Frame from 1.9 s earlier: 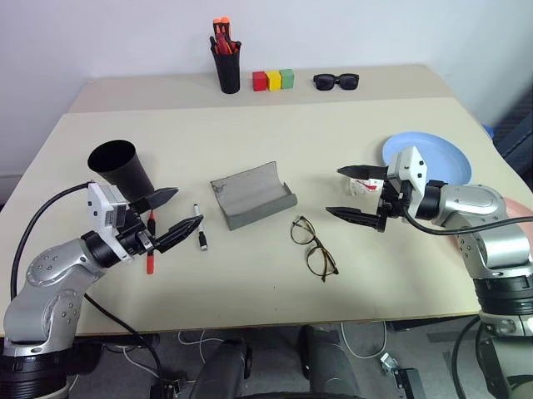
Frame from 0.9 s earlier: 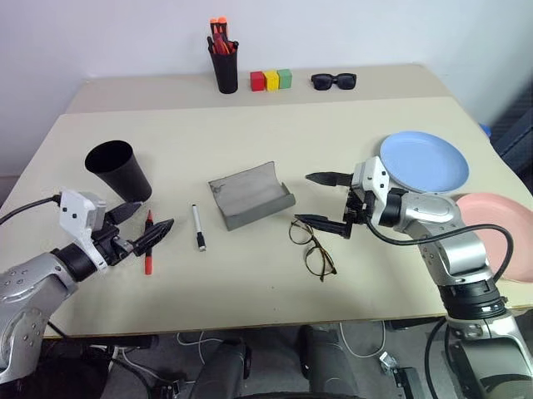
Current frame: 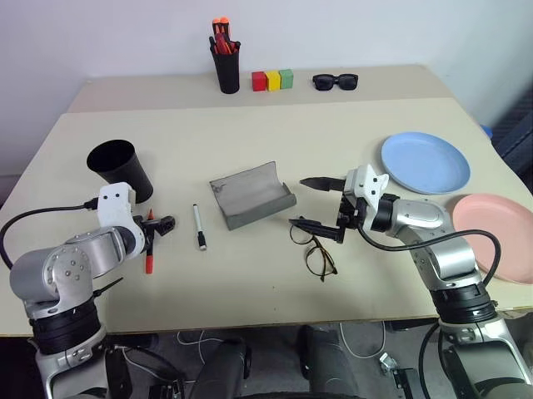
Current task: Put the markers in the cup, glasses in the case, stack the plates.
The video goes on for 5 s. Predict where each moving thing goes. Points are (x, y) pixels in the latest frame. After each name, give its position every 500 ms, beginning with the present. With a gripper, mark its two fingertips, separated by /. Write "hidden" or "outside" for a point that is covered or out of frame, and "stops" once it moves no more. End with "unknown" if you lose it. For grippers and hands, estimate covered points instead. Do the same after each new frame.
red marker: (149, 242) (155, 241) (172, 131) (79, 84) (97, 128) hidden (132, 173) stops
white marker with black cap: (199, 228) (199, 228) (199, 228) (199, 228) (199, 228) (199, 228) (199, 228) (197, 227) (195, 223) (159, 164) (93, 123)
left gripper: (132, 224)/(172, 221) (150, 228)/(158, 226) (167, 117)/(176, 116) (64, 66)/(76, 64) (82, 108)/(92, 107) (107, 106)/(153, 113) (167, 208)/(204, 202) (180, 219)/(201, 215) (189, 225)/(198, 223) (152, 163)/(162, 162) (85, 119)/(95, 117)
right gripper: (299, 181)/(288, 220) (301, 182)/(289, 220) (306, 171)/(294, 209) (306, 160)/(292, 196) stops

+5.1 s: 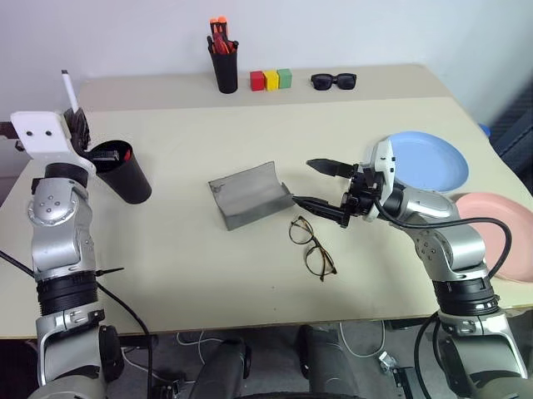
gray glasses case: (252, 196) (252, 196) (252, 196) (252, 196) (241, 205) (231, 220) (230, 227) stops
left gripper: (72, 110)/(82, 108) (128, 142)/(141, 147) (192, 170)/(208, 182) (256, 199)/(276, 218) (248, 222)/(255, 228) (227, 237)/(231, 244) (226, 236)/(225, 254) (217, 204)/(223, 240) (207, 204)/(216, 241) (207, 214)/(214, 253) (200, 214)/(208, 254)
right gripper: (306, 162)/(291, 198) (312, 161)/(297, 197) (319, 160)/(303, 196) (326, 159)/(309, 195) (326, 156)/(308, 192) (323, 153)/(306, 190) (322, 158)/(305, 193) (315, 181)/(296, 213) (336, 215)/(310, 236) (328, 230)/(305, 250) (316, 240)/(308, 246)

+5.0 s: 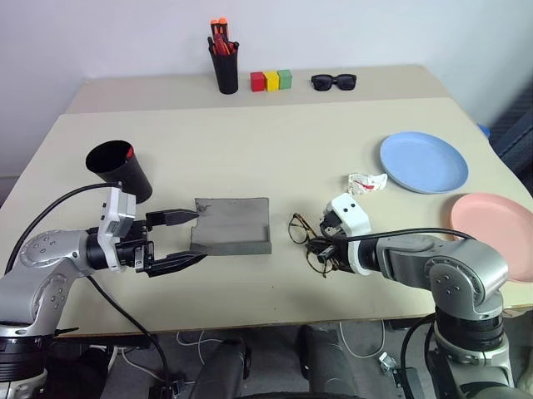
gray glasses case: (230, 227) (230, 227) (230, 227) (230, 227) (230, 227) (230, 227) (230, 227) (228, 235) (233, 249) stops
tortoiseshell eyeglasses: (313, 244) (281, 178) (218, 197) (223, 218) (227, 239) (229, 239) (229, 239) (227, 240) hidden hidden hidden
left gripper: (200, 214)/(208, 254) (187, 223)/(197, 259) (176, 234)/(187, 271) (176, 231)/(187, 268) (176, 228)/(188, 266) (176, 193)/(196, 226) (193, 152)/(197, 155) (213, 204)/(217, 208) (217, 212)/(222, 223) (215, 174)/(227, 201) (222, 170)/(231, 204)
right gripper: (316, 240)/(308, 246) (281, 176)/(276, 183) (220, 197)/(216, 204) (224, 212)/(221, 225) (228, 227)/(226, 247) (244, 165)/(232, 195) (304, 171)/(290, 195) (302, 168)/(286, 190) (332, 168)/(310, 190) (408, 167)/(375, 186) (453, 211)/(413, 221)

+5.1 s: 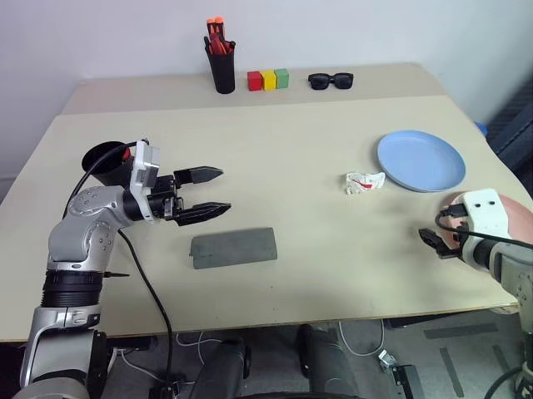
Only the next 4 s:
pink plate: (503, 236) (504, 234) (455, 153) (432, 148) (421, 157) stops
crumpled white tissue with red stain: (365, 183) (365, 183) (365, 183) (365, 183) (364, 183) (365, 175) (385, 149) (401, 159) (406, 160)
left gripper: (223, 171)/(232, 205) (225, 170)/(234, 204) (221, 168)/(234, 202) (217, 168)/(231, 202) (213, 168)/(229, 202) (212, 171)/(227, 204) (211, 173)/(227, 208) (212, 172)/(227, 206) (198, 183)/(216, 217)
right gripper: (461, 222)/(419, 230) (462, 230)/(455, 234) (419, 158)/(412, 162) (401, 138)/(380, 146) (388, 139)/(349, 152) (369, 170)/(346, 186) (385, 146)/(373, 150) (414, 140)/(379, 137) (323, 161)/(307, 196)

